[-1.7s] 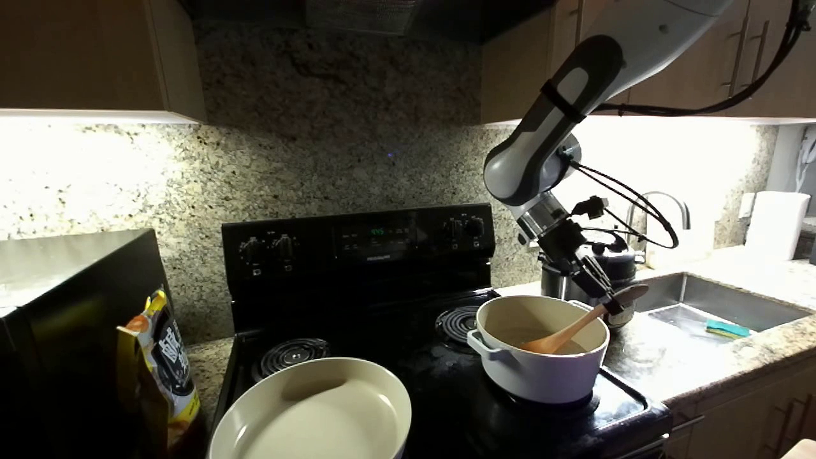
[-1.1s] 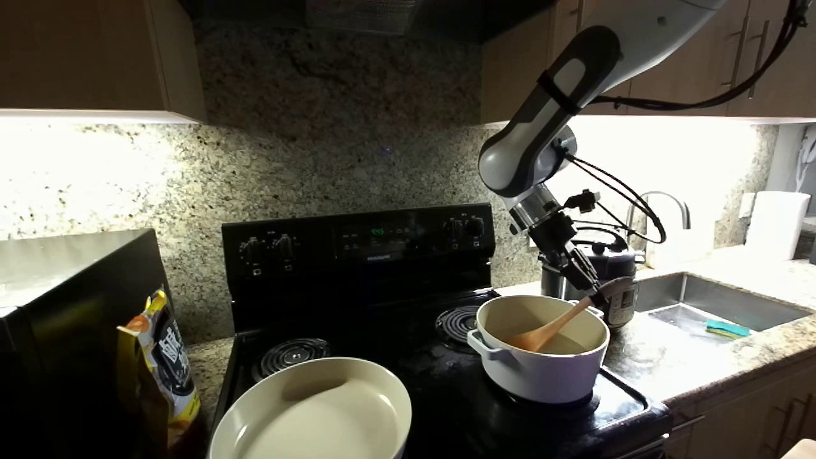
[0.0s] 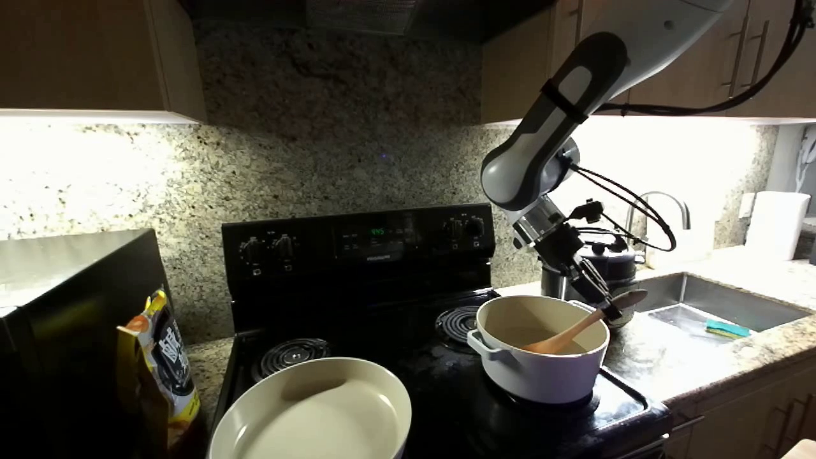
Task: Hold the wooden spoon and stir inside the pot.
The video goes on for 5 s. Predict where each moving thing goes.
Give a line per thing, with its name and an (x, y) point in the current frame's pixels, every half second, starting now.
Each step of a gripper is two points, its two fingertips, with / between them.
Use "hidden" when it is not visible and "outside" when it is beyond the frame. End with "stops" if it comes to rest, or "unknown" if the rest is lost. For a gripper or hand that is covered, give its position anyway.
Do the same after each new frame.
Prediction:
wooden spoon: (579, 326) (583, 326) (583, 326) (575, 321) (572, 313) (590, 323) (581, 322) (568, 313) (578, 317) (585, 324) (572, 315)
gripper: (617, 314)/(617, 318) (609, 307)/(609, 311) (627, 315)/(627, 320) (605, 305)/(605, 309) (605, 293)/(605, 297) (633, 303)/(634, 307) (621, 312)/(622, 316) (593, 296)/(593, 300) (613, 298)/(612, 302) (629, 311)/(629, 314) (602, 304)/(602, 307)

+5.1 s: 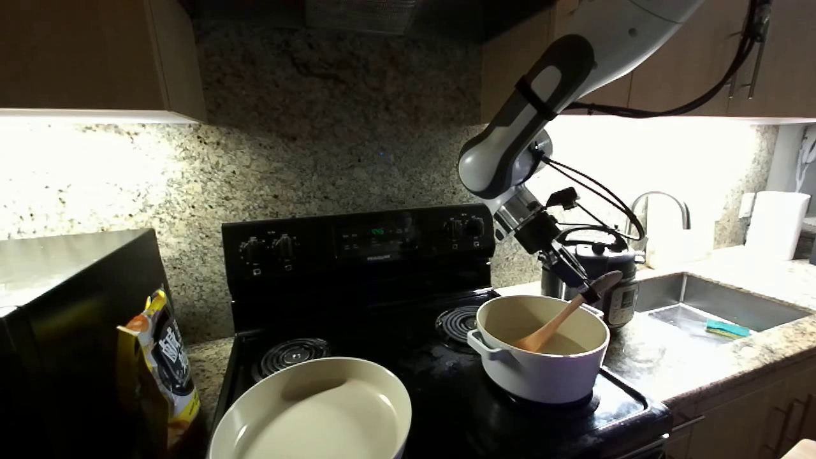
wooden spoon: (566, 311) (573, 316) (585, 324) (590, 328) (570, 316) (588, 322) (593, 326) (583, 320) (587, 319) (588, 319) (579, 319)
gripper: (596, 299)/(596, 302) (607, 299)/(606, 302) (635, 324)/(634, 328) (623, 320)/(623, 323) (607, 302)/(605, 305) (628, 309)/(627, 312) (637, 321)/(637, 323) (614, 305)/(615, 308) (623, 300)/(622, 303) (645, 311)/(645, 313) (630, 314)/(630, 317)

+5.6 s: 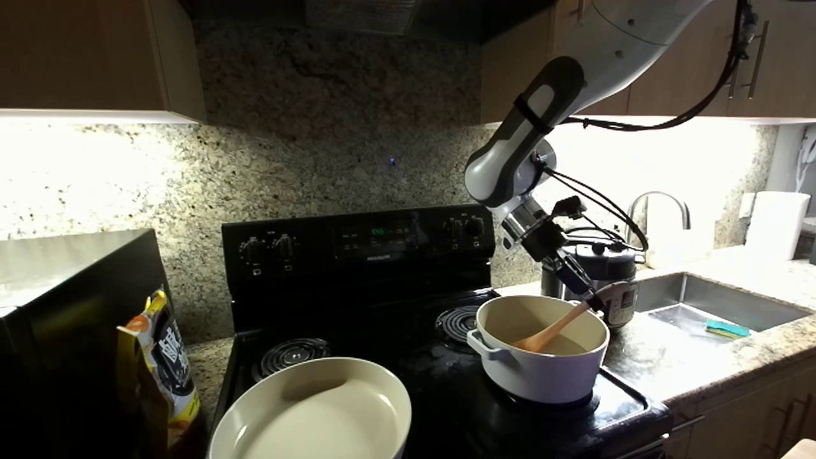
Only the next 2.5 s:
gripper: (602, 307)/(601, 309) (610, 317)/(609, 320) (618, 326)/(617, 328) (624, 328)/(622, 332) (621, 325)/(618, 333) (609, 292)/(606, 302)

